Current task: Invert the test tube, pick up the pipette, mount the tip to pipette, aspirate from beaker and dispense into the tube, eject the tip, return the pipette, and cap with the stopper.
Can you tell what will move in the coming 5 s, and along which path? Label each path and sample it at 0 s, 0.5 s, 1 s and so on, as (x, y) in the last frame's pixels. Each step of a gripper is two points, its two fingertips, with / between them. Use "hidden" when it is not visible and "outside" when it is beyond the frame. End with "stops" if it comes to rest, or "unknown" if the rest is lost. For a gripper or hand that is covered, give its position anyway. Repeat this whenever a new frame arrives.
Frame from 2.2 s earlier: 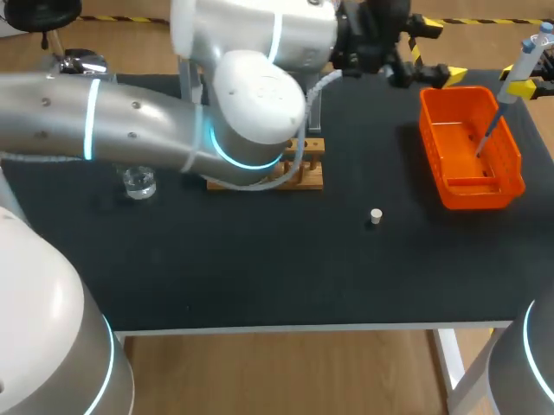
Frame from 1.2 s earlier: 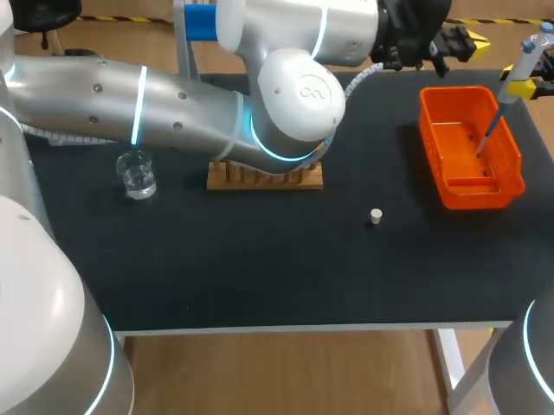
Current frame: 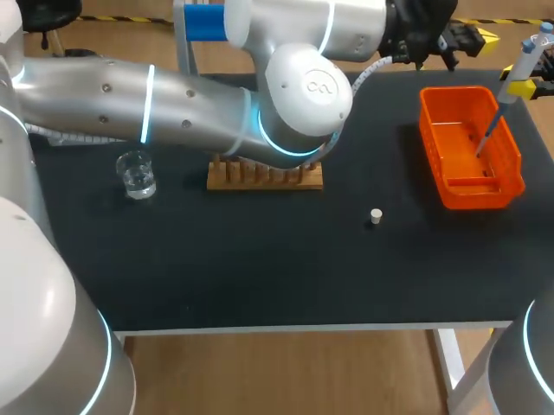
robot's left gripper: (498, 40)/(498, 40) (512, 36)/(512, 36) (526, 29)/(526, 29) (536, 30)/(536, 30) (536, 28)/(536, 28) (539, 32)/(539, 32) (539, 32)/(539, 32) (537, 35)/(537, 35) (534, 39)/(534, 39) (531, 44)/(531, 44) (529, 46)/(529, 46)

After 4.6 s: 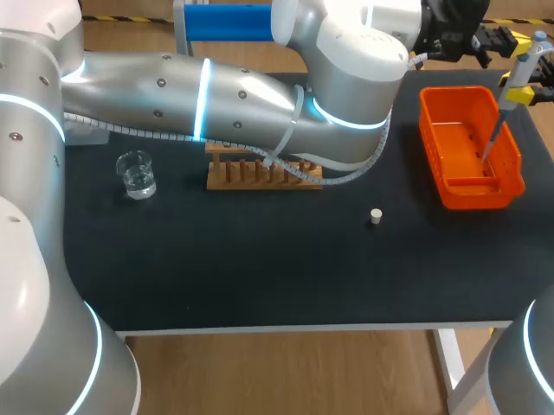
robot's left gripper: (530, 44)/(530, 44) (529, 47)/(529, 47) (530, 47)/(530, 47) (530, 48)/(530, 48) (531, 47)/(531, 47) (532, 47)/(532, 47) (531, 39)/(531, 39) (535, 26)/(535, 26) (538, 24)/(538, 24) (536, 31)/(536, 31) (534, 38)/(534, 38)

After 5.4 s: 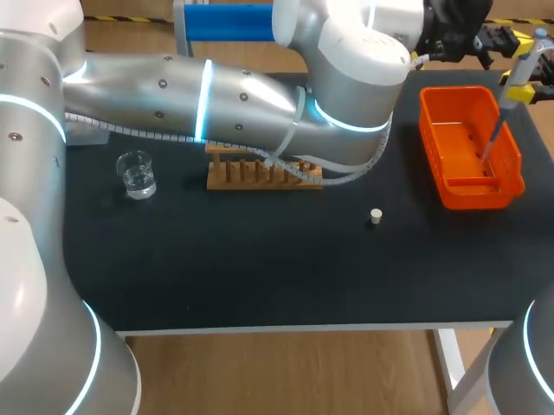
clear pipette tip: (486, 152) (488, 155) (482, 178) (478, 187) stops
robot's left gripper: (533, 44)/(533, 44) (529, 49)/(529, 49) (530, 53)/(530, 53) (529, 48)/(529, 48) (525, 34)/(525, 34) (520, 19)/(520, 19) (494, 19)/(494, 19) (457, 28)/(457, 28) (419, 43)/(419, 43) (383, 59)/(389, 69) (361, 59)/(376, 92)

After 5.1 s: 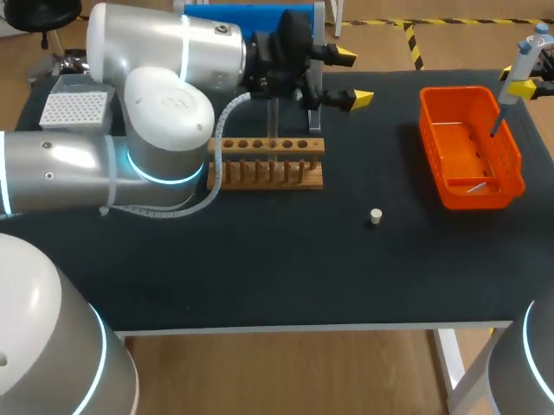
grey and blue pipette: (518, 76) (518, 76) (518, 76) (518, 76) (518, 76) (518, 76) (518, 76) (493, 82) (455, 94) (411, 114) (369, 129)
robot's left gripper: (358, 61)/(372, 94) (340, 73)/(355, 107) (320, 93)/(337, 127) (311, 101)/(328, 136) (312, 98)/(328, 133) stops
robot's right gripper: (505, 86)/(500, 77) (505, 86)/(500, 77) (505, 86)/(500, 77) (505, 86)/(500, 77) (505, 86)/(500, 77) (505, 86)/(500, 77) (505, 86)/(500, 77) (486, 92)/(480, 83) (442, 106)/(437, 96) (396, 127)/(392, 118) (354, 140)/(349, 130)

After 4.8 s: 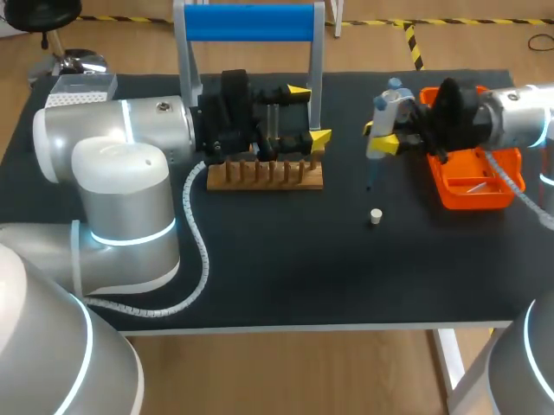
grey and blue pipette: (382, 131) (350, 127) (330, 128) (317, 128) (310, 127) stops
robot's left gripper: (312, 96)/(330, 130) (312, 96)/(330, 130) (312, 96)/(330, 130) (312, 96)/(330, 130) (312, 96)/(330, 130) (317, 105)/(324, 119) stops
robot's right gripper: (370, 142)/(365, 132) (337, 138)/(332, 128) (315, 139)/(310, 130) (302, 140)/(297, 131) (297, 139)/(292, 129) (294, 139)/(290, 130) (299, 143)/(291, 124) (348, 142)/(335, 107) (378, 100)/(373, 67) (350, 53)/(349, 23) (324, 40)/(327, 13)

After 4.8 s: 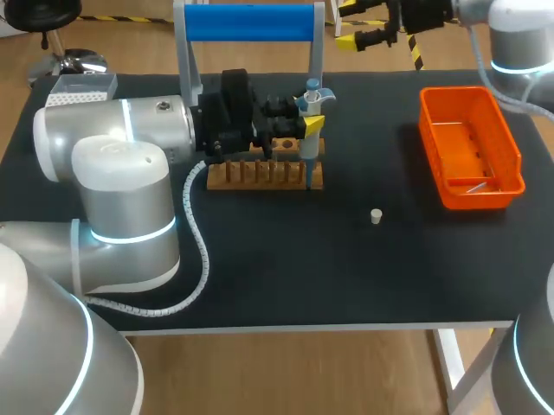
grey and blue pipette: (310, 131) (310, 131) (310, 131) (310, 131) (305, 130) (287, 126) (231, 112) (211, 90) (191, 68) (182, 50) (190, 39)
robot's left gripper: (319, 108)/(324, 117) (319, 108)/(324, 117) (319, 108)/(324, 117) (319, 108)/(324, 117) (319, 108)/(324, 117) (299, 105)/(304, 114) (227, 87)/(235, 94) (189, 64)/(198, 70) (181, 43)/(191, 48) (181, 27)/(192, 32) (189, 24)/(200, 27)
robot's right gripper: (334, 43)/(335, 15) (308, 40)/(313, 12) (287, 41)/(293, 14) stops

